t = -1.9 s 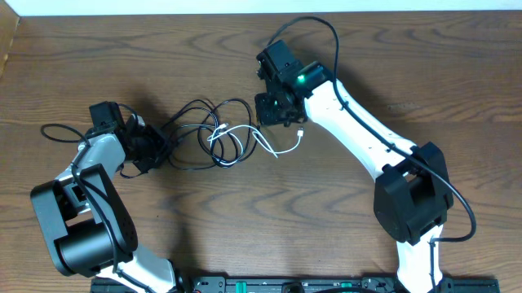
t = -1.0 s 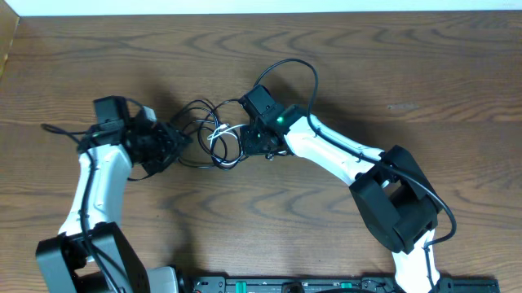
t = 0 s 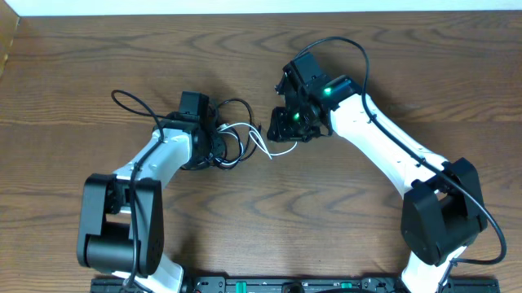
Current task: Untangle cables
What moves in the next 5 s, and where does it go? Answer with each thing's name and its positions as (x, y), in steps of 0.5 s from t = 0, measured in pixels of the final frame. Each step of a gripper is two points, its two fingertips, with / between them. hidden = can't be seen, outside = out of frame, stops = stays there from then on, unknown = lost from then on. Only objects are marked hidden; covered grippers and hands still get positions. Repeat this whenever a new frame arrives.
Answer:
black cable: (210, 135) (212, 135) (215, 133) (218, 133) (216, 133) (215, 132) (208, 125) (210, 127) stops
white cable: (247, 141) (246, 145) (252, 146) (254, 151) (249, 154) (245, 153) (233, 152) (233, 154) (231, 155) stops
robot's left gripper: (209, 155)/(216, 151) (216, 154)/(217, 153) (218, 145)/(219, 145) (225, 142)/(226, 142) (223, 140)/(224, 140) (221, 141)/(222, 140) (203, 132)/(204, 131) (214, 136)/(215, 135) (215, 136)/(216, 135) (209, 134)/(210, 134) (205, 135)/(206, 134)
robot's right gripper: (269, 137)/(280, 137) (249, 148)/(261, 147) (237, 139)/(252, 136) (244, 150)/(252, 150) (229, 162)/(232, 155) (233, 171)/(237, 165) (228, 155)/(235, 141) (218, 166)/(222, 153) (220, 165)/(222, 160) (218, 176)/(219, 173) (216, 183)/(218, 176)

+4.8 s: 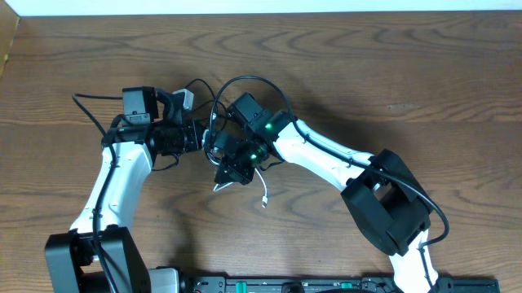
black cable: (208, 129) (206, 129) (207, 130) (205, 132) (203, 135) stops
robot's left gripper: (209, 134)/(210, 134) (204, 135)/(205, 134) (207, 136)/(208, 136) (198, 135)/(199, 135) (187, 138)/(188, 138) (181, 141)/(182, 140) (177, 145)/(186, 139) (183, 155)/(191, 150) (219, 157)/(224, 155) (227, 158)/(238, 159) (223, 164)/(240, 166)
robot's right gripper: (217, 181)/(217, 180) (221, 171)/(224, 162) (224, 170)/(227, 157) (223, 170)/(223, 170) (248, 160)/(248, 160) (260, 148)/(261, 147) (241, 154)/(250, 142) (240, 154)/(244, 152) (254, 157)/(260, 156) (288, 134)/(301, 136) (282, 137)/(295, 138)

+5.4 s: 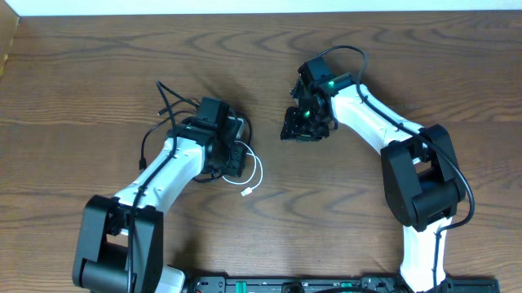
black cable: (202, 139) (202, 139) (199, 137) (193, 135) (179, 130) (173, 129) stops
white cable: (230, 157) (230, 157) (229, 158) (226, 159) (215, 156) (208, 154) (205, 153) stops
robot's left gripper: (226, 164)/(245, 167) (228, 166)/(242, 169) (226, 158)/(230, 159) (217, 154)/(224, 155) (200, 152)/(209, 151) (189, 157)/(200, 154) (165, 162)/(177, 153) (160, 159)/(170, 149) (166, 156)/(171, 152) (153, 152)/(161, 145) (166, 150)/(177, 137)
robot's right gripper: (282, 137)/(294, 138) (282, 137)/(294, 138) (282, 137)/(294, 138) (277, 140)/(289, 141) (271, 143)/(280, 143) (248, 142)/(262, 138) (228, 149)/(238, 141) (202, 160)/(209, 152) (205, 163)/(211, 156) (200, 147)/(210, 135) (202, 140)/(214, 125)

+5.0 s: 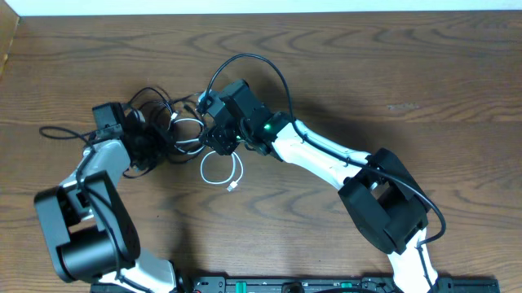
black cable: (172, 125) (180, 121) (184, 118) (186, 118) (188, 117) (200, 96) (236, 140) (244, 155) (243, 158) (241, 160) (240, 153)
white cable: (205, 150) (208, 149) (209, 148) (209, 147) (209, 146) (207, 122) (211, 124) (213, 126) (213, 126) (210, 127) (205, 123)
robot's left gripper: (166, 150)/(177, 137) (175, 140)/(184, 128) (176, 146)/(186, 133) (179, 143)/(190, 130) (191, 119)/(191, 118) (196, 64)/(196, 64) (197, 64)/(198, 64) (197, 64)/(198, 65) (190, 61)/(191, 62) (190, 61)/(191, 62) (179, 60)/(180, 60)
robot's right gripper: (202, 140)/(214, 125) (215, 141)/(226, 130) (231, 125)/(241, 117) (230, 128)/(239, 120) (237, 127)/(240, 124) (249, 101)/(253, 98) (241, 104)/(252, 92) (250, 123)/(257, 111) (247, 139)/(252, 125) (237, 153)/(242, 140) (236, 150)/(242, 138)

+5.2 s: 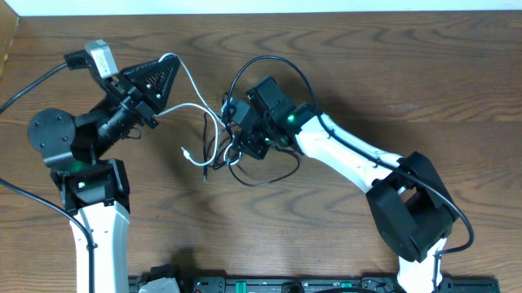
black cable: (240, 150) (236, 137) (235, 135) stops
white cable: (202, 121) (201, 121) (200, 125) (201, 130) (202, 134) (204, 139) (204, 143) stops
robot's left gripper: (175, 60)/(176, 61) (170, 62)/(171, 63) (176, 80)/(177, 80) (155, 82)/(155, 82) (156, 93)/(157, 92) (182, 103)/(183, 102) (192, 118)/(193, 117) (192, 118)/(193, 118) (191, 119)/(192, 119) stops
robot's right gripper: (235, 146)/(241, 135) (247, 131)/(254, 124) (249, 125)/(253, 121) (248, 132)/(256, 125) (250, 132)/(260, 124) (243, 141)/(254, 132) (236, 146)/(246, 140) (235, 144)/(242, 142) (235, 143)/(244, 142) (225, 146)/(231, 145) (228, 139)/(235, 136)

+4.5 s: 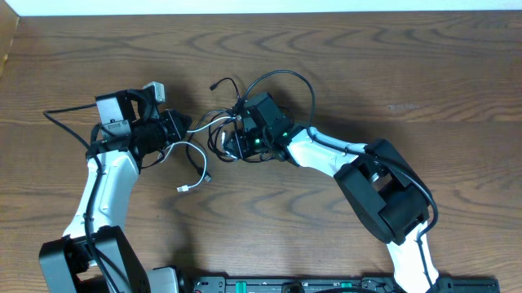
white cable: (202, 146) (204, 146) (210, 148) stops
robot's left gripper: (189, 120)/(191, 120) (188, 121)/(189, 121) (179, 125)/(199, 117) stops
robot's right gripper: (225, 146)/(231, 145) (228, 139)/(235, 136) (240, 131)/(256, 123) (241, 131)/(269, 116) (248, 125)/(262, 117) (248, 126)/(258, 120) (251, 123)/(257, 119) (254, 120)/(254, 120) stops

